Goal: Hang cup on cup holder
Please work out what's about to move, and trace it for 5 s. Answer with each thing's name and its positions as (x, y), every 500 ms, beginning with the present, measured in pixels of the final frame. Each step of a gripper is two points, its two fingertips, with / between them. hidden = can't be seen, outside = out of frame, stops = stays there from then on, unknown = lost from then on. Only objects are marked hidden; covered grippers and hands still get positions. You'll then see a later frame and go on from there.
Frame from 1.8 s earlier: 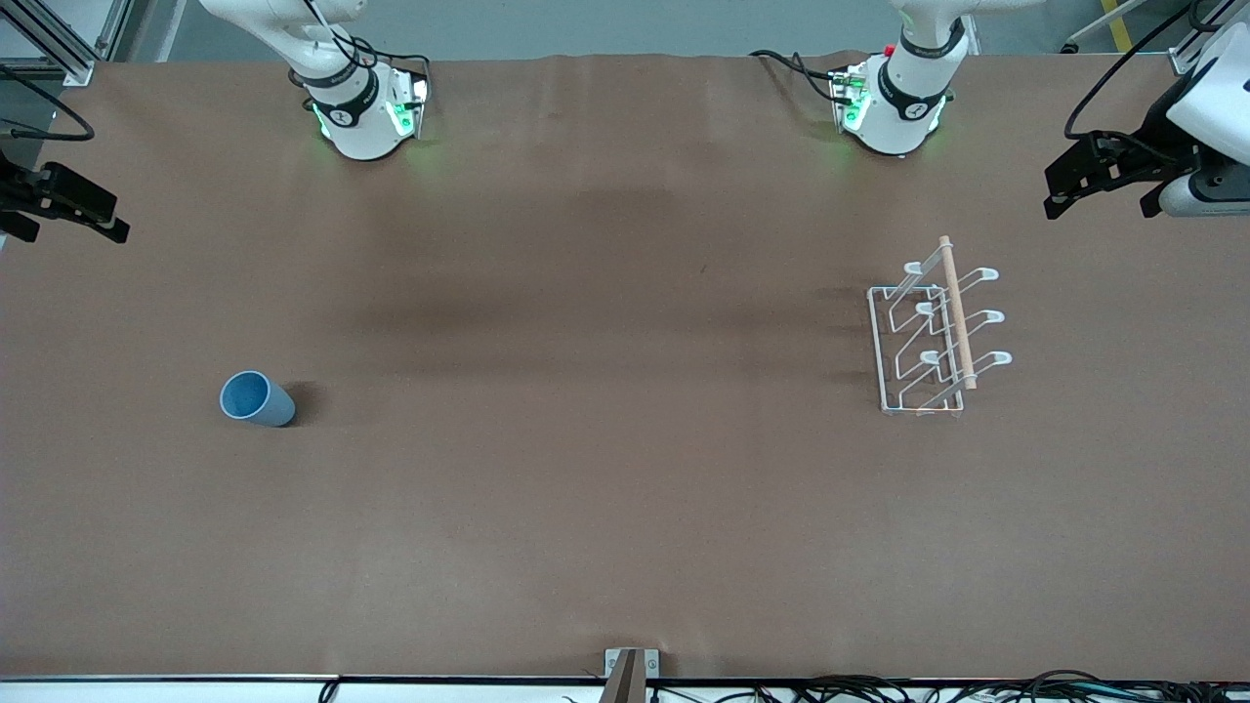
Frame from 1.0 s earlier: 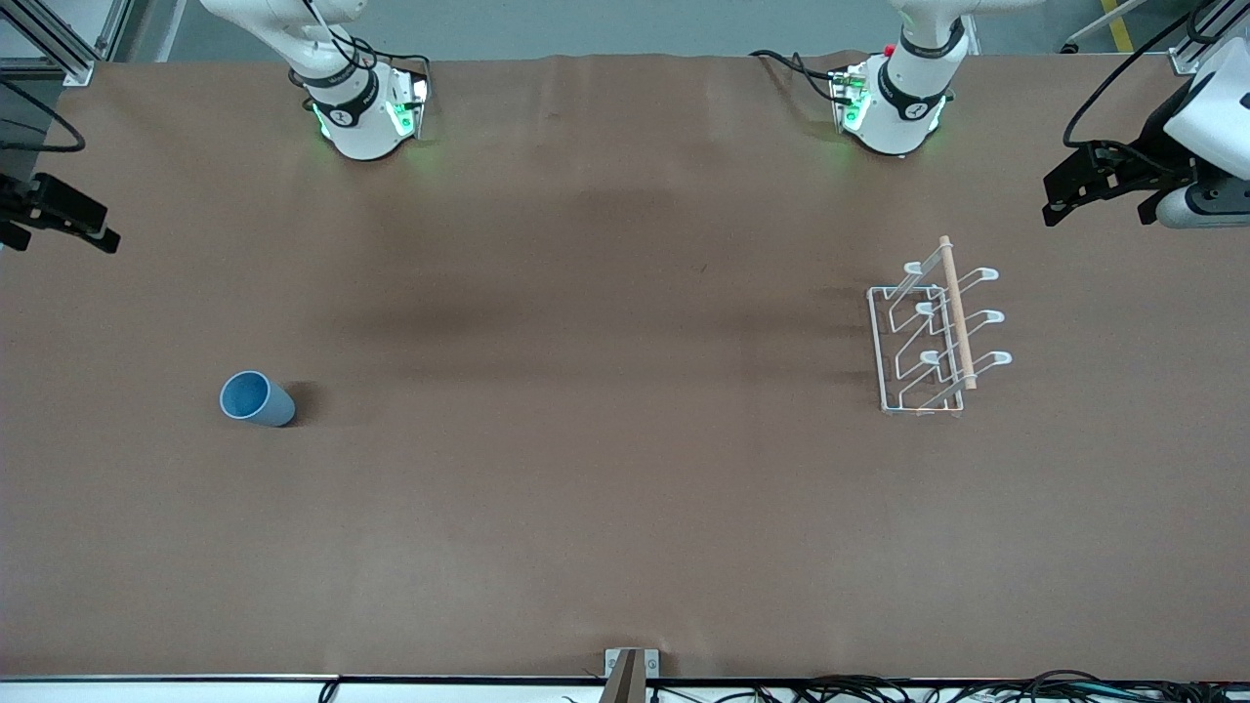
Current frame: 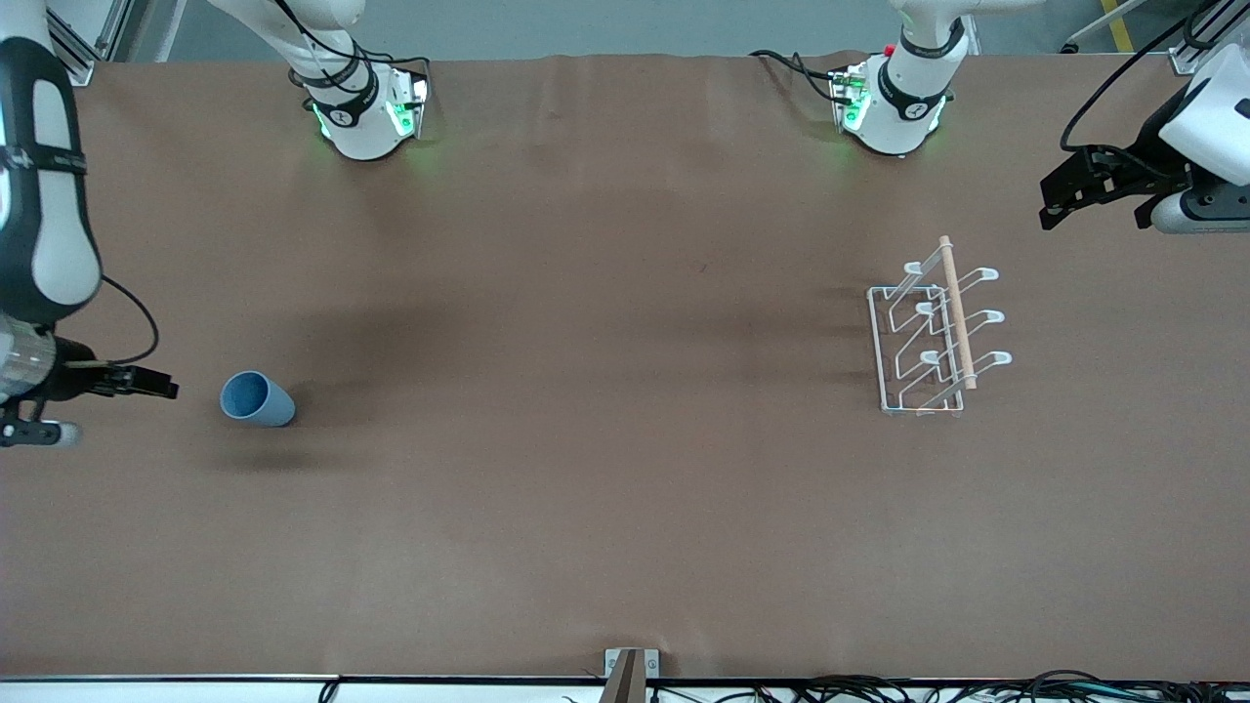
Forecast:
blue cup: (258, 398) (258, 398) (259, 398) (267, 398) (320, 382) (442, 339) (536, 286) (598, 253) (602, 256) (605, 250) (605, 236)
robot's left gripper: (1047, 223)/(1134, 222) (1048, 224)/(1136, 222) (1046, 226)/(1134, 225) (1047, 227)/(1135, 225) (1036, 232)/(1123, 232) (1033, 232)/(1120, 232) (1016, 229)/(1103, 233) (823, 158)/(901, 189) (668, 94)/(731, 144) (641, 164)/(676, 229) (623, 204)/(646, 268)
robot's right gripper: (115, 389)/(173, 392) (179, 398)/(229, 399) (208, 396)/(243, 396) (238, 398)/(240, 397) (290, 383)/(292, 383) (423, 339)/(425, 339) (541, 277)/(542, 276) (573, 265)/(575, 263) (577, 265)/(578, 264) (581, 262)/(583, 260) (583, 246)/(584, 244)

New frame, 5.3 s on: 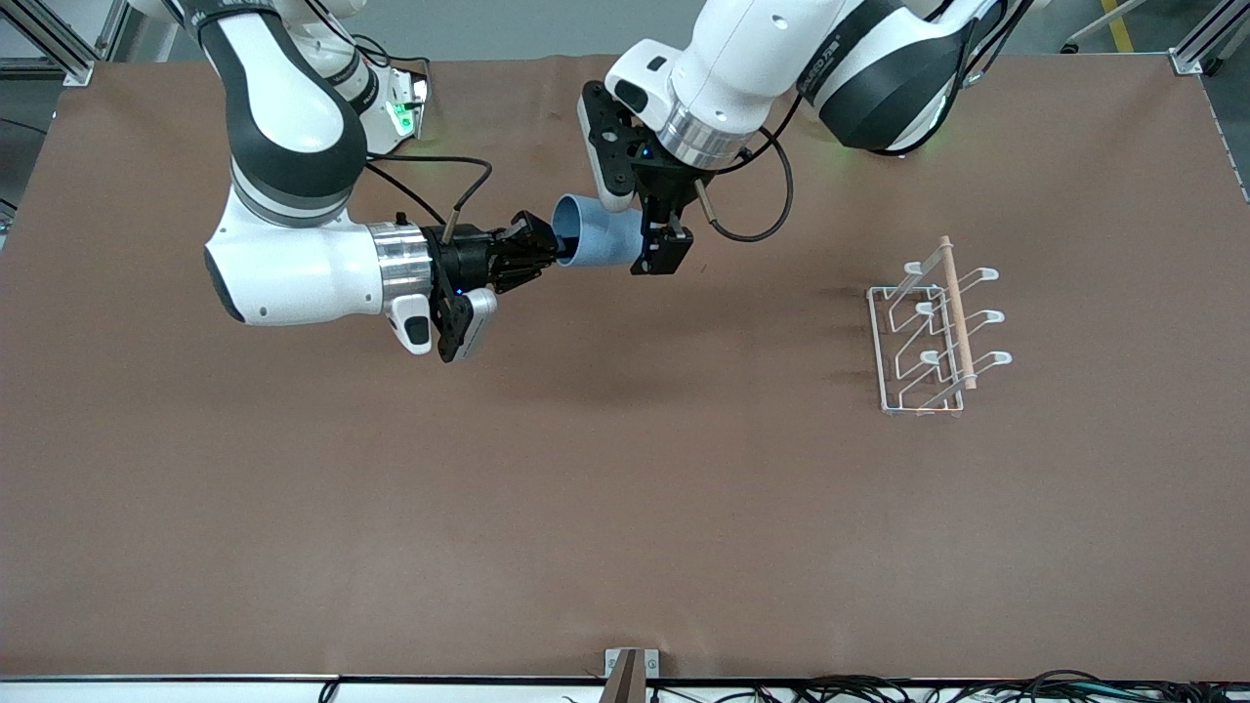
blue cup: (602, 232) (600, 227) (598, 227) (604, 231) (692, 273) (804, 296) (909, 303) (970, 315) (998, 338) (985, 344) (973, 350)
robot's left gripper: (619, 206)/(636, 271) (607, 208)/(621, 273) (602, 215)/(612, 267) (609, 220)/(619, 271) (693, 250)/(710, 301) (818, 277)/(838, 325) (923, 287)/(939, 337) (989, 292)/(995, 346) (1016, 317)/(1018, 369) (996, 323)/(992, 375) (995, 330)/(987, 380)
robot's right gripper: (580, 247)/(582, 245) (583, 242)/(584, 240) (582, 243)/(585, 239) (570, 256)/(584, 235) (430, 329)/(471, 296) (246, 375)/(304, 351) (152, 386)/(225, 355) (132, 303)/(212, 296) (59, 226)/(142, 232) (72, 232)/(151, 239) (60, 236)/(140, 241)

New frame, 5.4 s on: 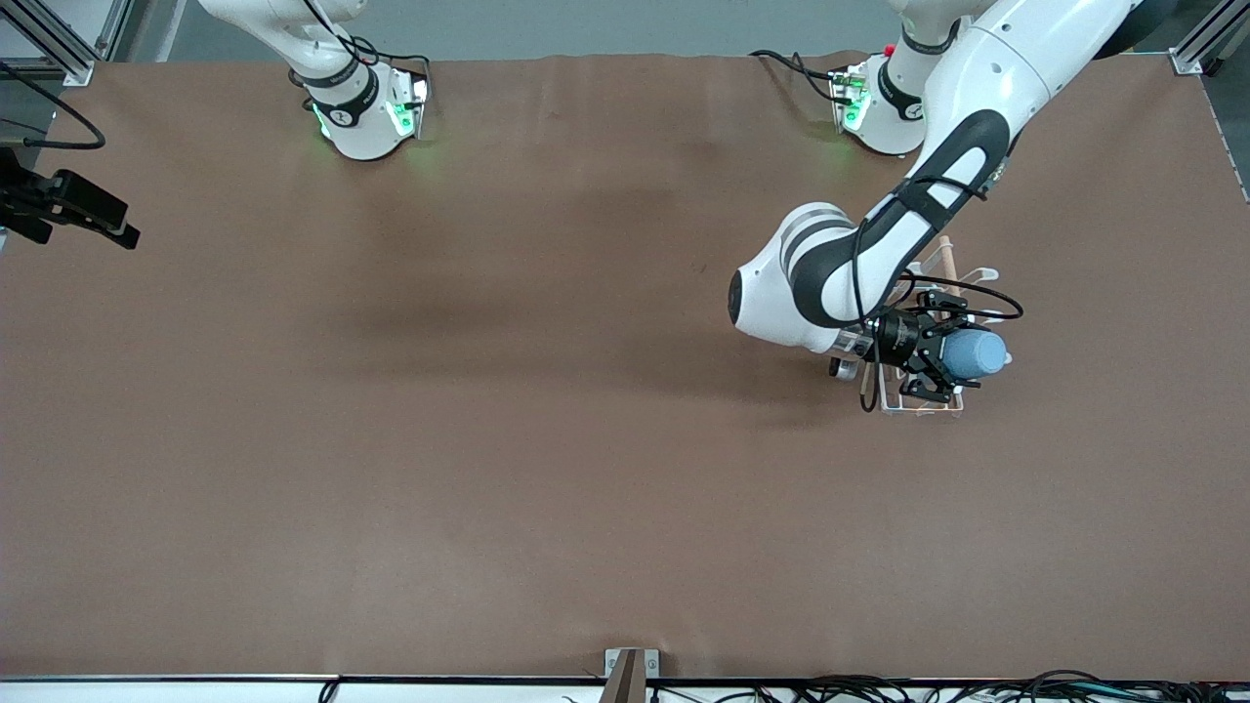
blue cup: (963, 355) (955, 356) (947, 357) (932, 362) (916, 367) stops
robot's left gripper: (991, 335)/(982, 384) (983, 337)/(977, 384) (975, 334)/(971, 381) (971, 328)/(970, 386) (955, 333)/(966, 390) (905, 329)/(945, 370) (849, 341)/(910, 366) (791, 336)/(859, 344) (836, 337)/(913, 337) (898, 338)/(983, 340) (979, 306)/(1063, 297)

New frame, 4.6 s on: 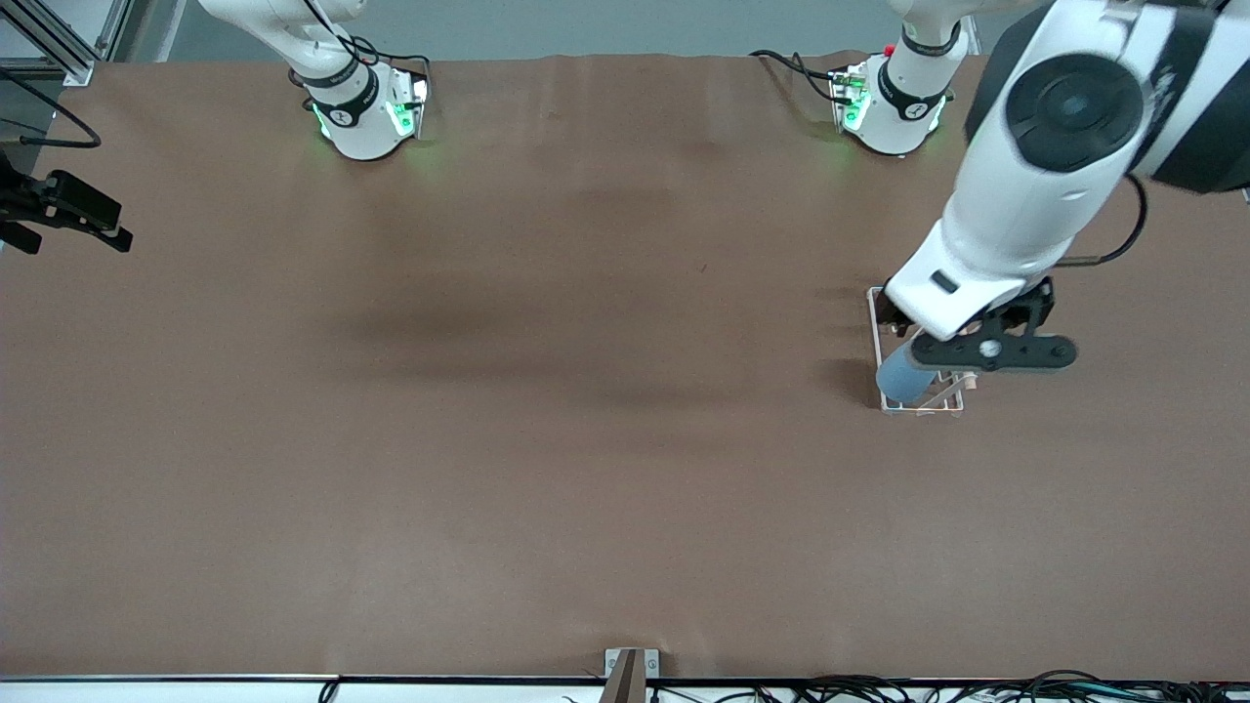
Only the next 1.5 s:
robot's left gripper: (906, 329)/(992, 329) (990, 301)/(1074, 291) (1015, 269)/(1099, 259) (1031, 225)/(1115, 216)

